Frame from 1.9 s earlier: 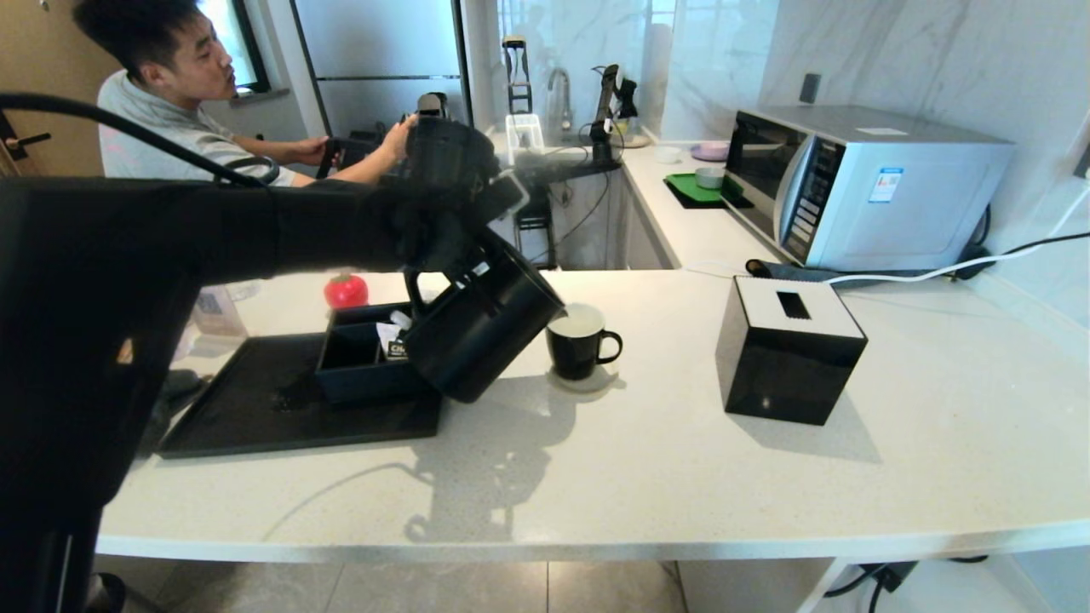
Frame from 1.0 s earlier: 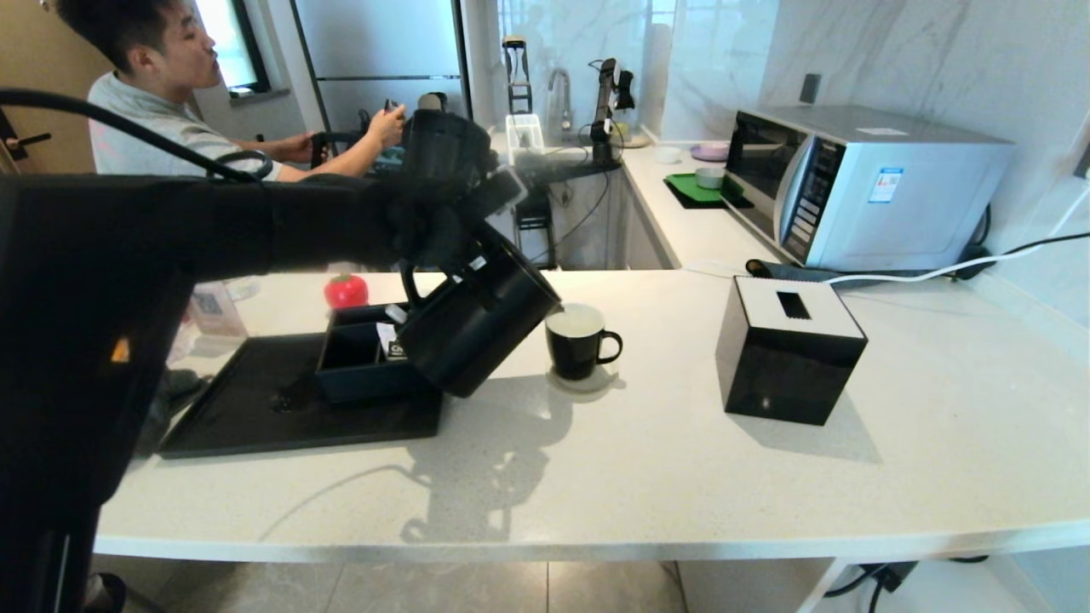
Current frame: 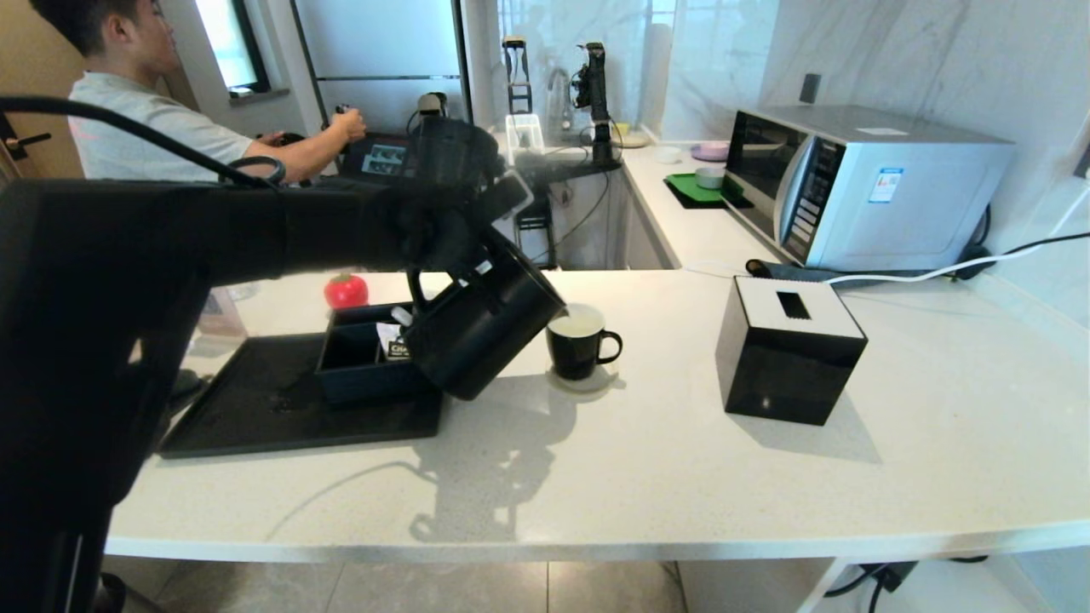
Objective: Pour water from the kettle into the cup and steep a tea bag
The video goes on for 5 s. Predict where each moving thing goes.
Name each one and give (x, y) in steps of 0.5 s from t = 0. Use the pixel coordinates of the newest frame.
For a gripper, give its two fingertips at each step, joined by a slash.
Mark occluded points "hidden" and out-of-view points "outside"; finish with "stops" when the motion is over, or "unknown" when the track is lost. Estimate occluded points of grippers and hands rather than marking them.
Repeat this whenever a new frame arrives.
black kettle: (479, 317) (482, 314) (484, 312) (487, 308) (483, 284) (428, 251) (332, 249) (224, 266) (156, 295) (137, 309) (153, 326)
robot's left gripper: (451, 219)/(462, 232) (451, 219)/(462, 232) (447, 218)/(460, 230) (438, 223)/(453, 234) (420, 206)/(438, 214) (352, 164)/(374, 169) (189, 167)/(217, 167) (57, 199)/(89, 196) outside/(23, 246) outside/(11, 269) (4, 289)/(34, 282)

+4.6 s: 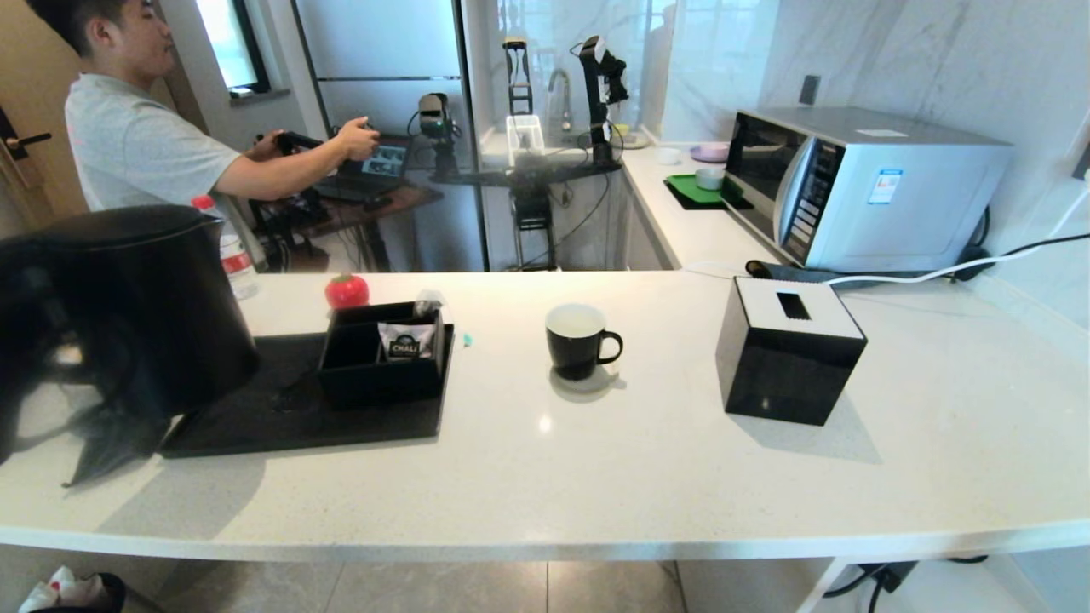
black kettle: (135, 312) (158, 329) (181, 347) (202, 352) (230, 347) (234, 345) (238, 343) stops
robot's left gripper: outside/(10, 266) (11, 291)/(40, 284) (57, 319)/(83, 313) (87, 319)/(111, 314) (122, 327)/(143, 322) (131, 327)/(152, 321) (132, 334)/(160, 327) (111, 343)/(180, 325) (109, 347)/(192, 325) (111, 364)/(199, 341) (106, 371)/(200, 347)

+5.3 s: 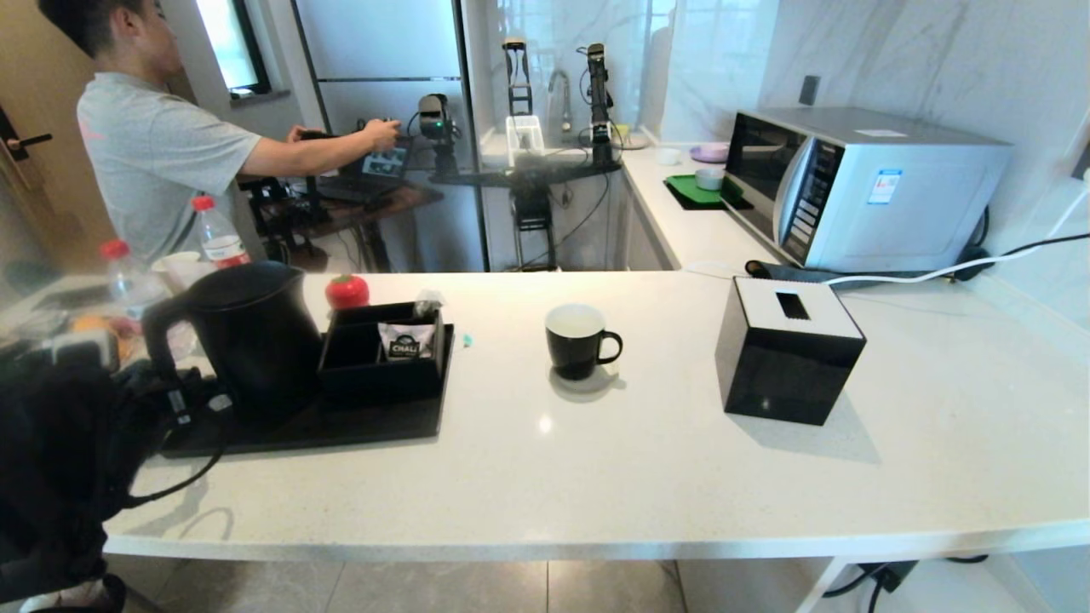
robot's left gripper: (94, 388)/(194, 362) (68, 424)/(179, 394) (76, 434)/(137, 418) (155, 381)/(158, 381) (241, 290)/(244, 290) (247, 278)/(250, 278) (300, 255)/(342, 263) (340, 258)/(402, 265) (375, 270)/(439, 279) (402, 293)/(462, 303) (405, 282)/(466, 291)

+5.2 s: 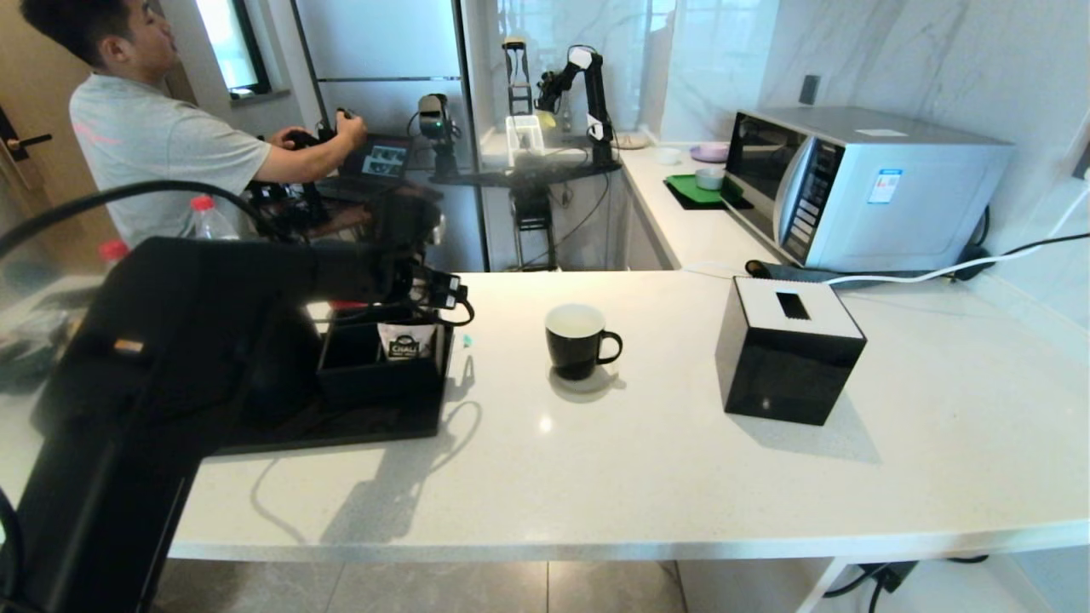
tea bag with string and tag: hidden hidden hidden hidden hidden hidden hidden hidden (416, 287) (409, 265) (427, 257)
robot's left gripper: (403, 278)/(464, 287) (402, 266)/(462, 274) (407, 273)/(465, 282) (405, 275)/(464, 284) (420, 279)/(449, 283) (432, 280)/(434, 281) (432, 271)/(433, 272) (427, 260)/(429, 260) (425, 248)/(427, 248) (413, 223)/(415, 224) (435, 215)/(437, 215)

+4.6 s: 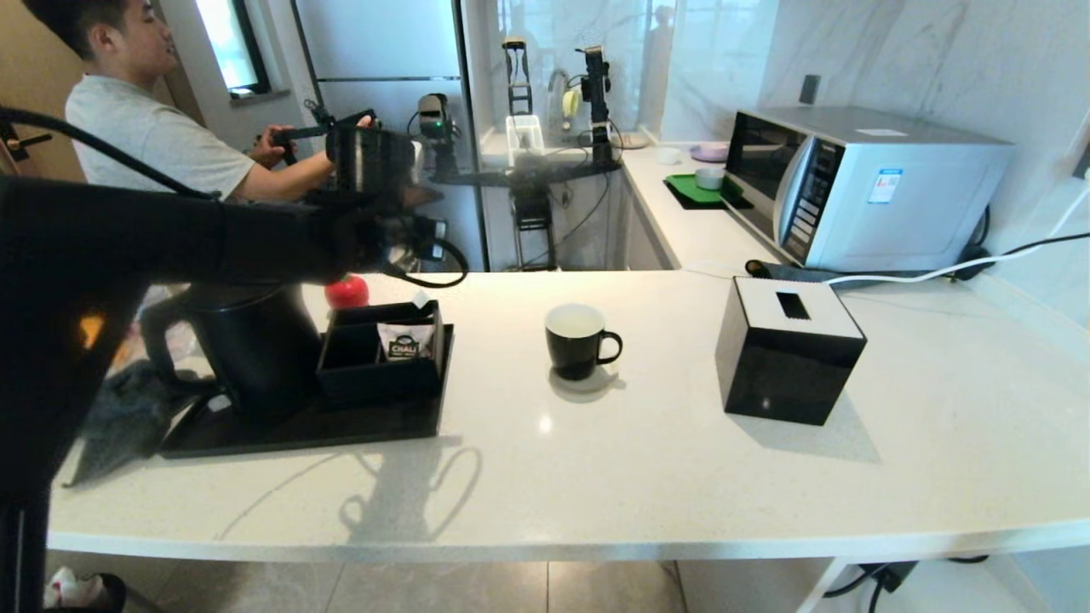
tea bag with string and tag: (407, 261) (433, 256) (460, 260) (491, 274) (508, 284) (503, 288) (501, 292) (507, 296) stops
robot's left gripper: (415, 220)/(417, 221) (443, 211)/(445, 212) (484, 203)/(486, 204) (526, 211)/(528, 211) (543, 221)/(546, 222) (537, 224)/(540, 224) (538, 225)/(540, 225) (548, 228)/(551, 229) stops
robot's right gripper: outside outside outside outside outside outside (1025, 376)/(1027, 375) (770, 340)/(771, 339) (690, 361)/(691, 360) (640, 371)/(659, 344) (598, 369)/(636, 319)

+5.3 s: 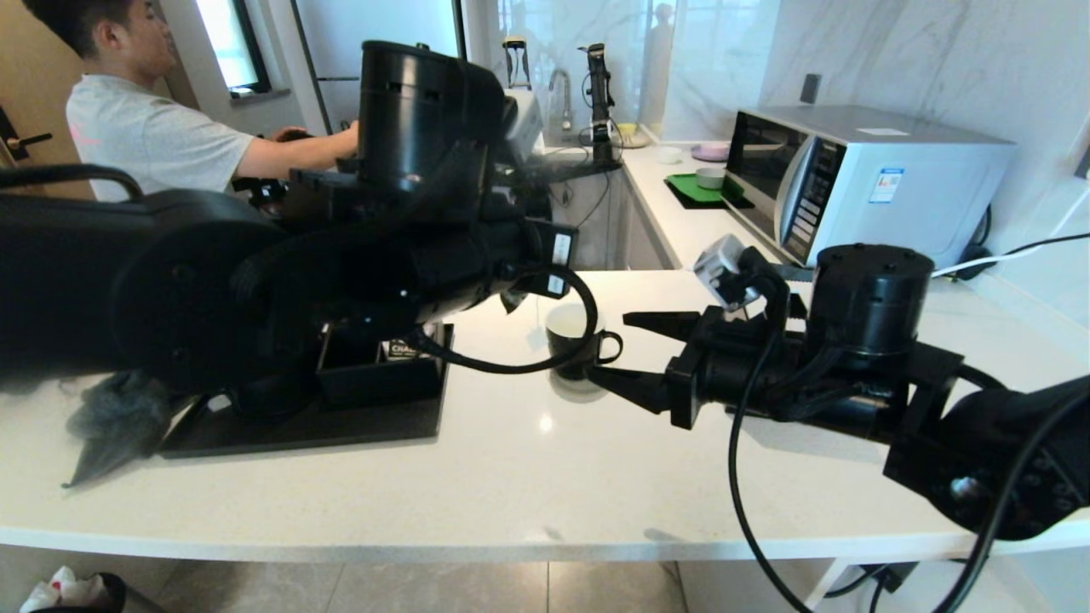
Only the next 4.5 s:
robot's right gripper: (584, 372)/(628, 322) (568, 378)/(615, 330) (550, 354)/(589, 318) (555, 327)/(556, 326) (553, 330)/(554, 329) (548, 360)/(569, 335) (535, 348)/(572, 307) (513, 335)/(559, 290) (508, 342)/(557, 298) (501, 348)/(550, 303)

